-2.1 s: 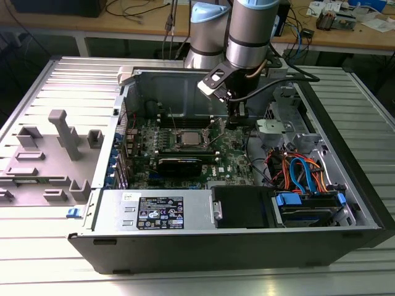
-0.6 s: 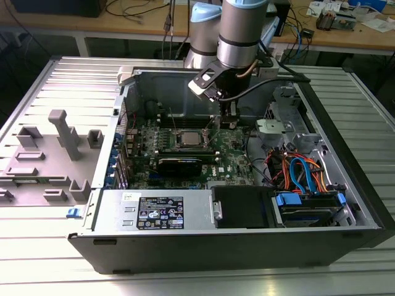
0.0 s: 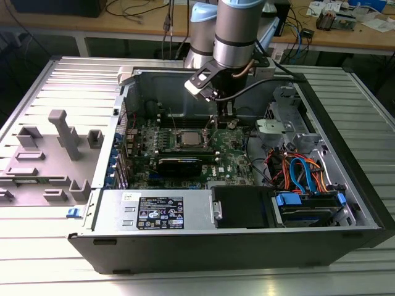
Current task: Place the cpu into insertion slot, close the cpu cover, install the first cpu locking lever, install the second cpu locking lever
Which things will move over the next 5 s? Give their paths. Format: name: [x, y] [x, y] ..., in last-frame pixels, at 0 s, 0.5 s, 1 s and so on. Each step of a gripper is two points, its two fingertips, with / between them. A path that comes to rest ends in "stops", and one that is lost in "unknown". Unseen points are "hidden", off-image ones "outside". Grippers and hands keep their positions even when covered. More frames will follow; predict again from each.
metal cpu cover: [209, 129] [208, 128] [207, 128] [206, 128] [206, 128] [206, 128] [199, 132] [191, 138] stops
gripper: [220, 127]/[220, 127] [218, 127]/[218, 127] [216, 127]/[216, 127] [215, 127]/[215, 127] [214, 127]/[214, 127] [213, 127]/[213, 127] [212, 127]/[212, 127] [211, 127]/[211, 127] [211, 127]/[211, 127] [211, 127]/[211, 127] [207, 127]/[207, 127]

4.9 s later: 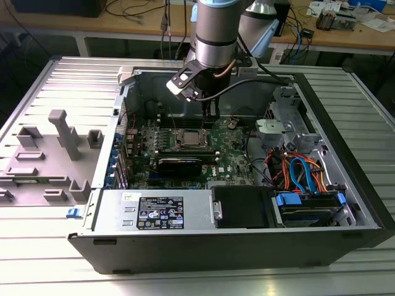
metal cpu locking lever: [205, 134] [203, 135] [201, 135] [200, 135] [200, 135] [200, 135] [199, 136] [197, 136] [196, 137] [195, 138] [193, 140]
gripper: [208, 127]/[208, 127] [203, 127]/[203, 127] [198, 127]/[198, 127] [196, 128]/[196, 127] [196, 128]/[196, 127] [196, 128]/[196, 127] [195, 128]/[195, 127] [190, 129]/[190, 129] [188, 130]/[188, 130] [188, 132]/[187, 132] [185, 133]/[185, 133]

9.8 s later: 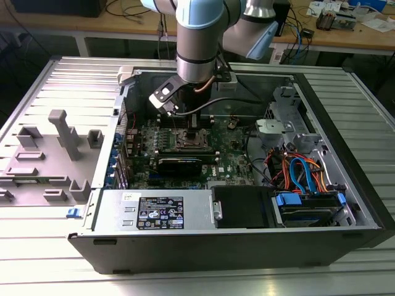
gripper: [189, 136]/[189, 136] [192, 136]/[192, 136] [193, 137]/[193, 136] [193, 137]/[193, 136] [193, 136]/[193, 135] [194, 133]/[194, 133] [194, 132]/[194, 132] [194, 130]/[194, 130] [194, 128]/[194, 128] [194, 126]/[194, 126] [194, 123]/[194, 122]

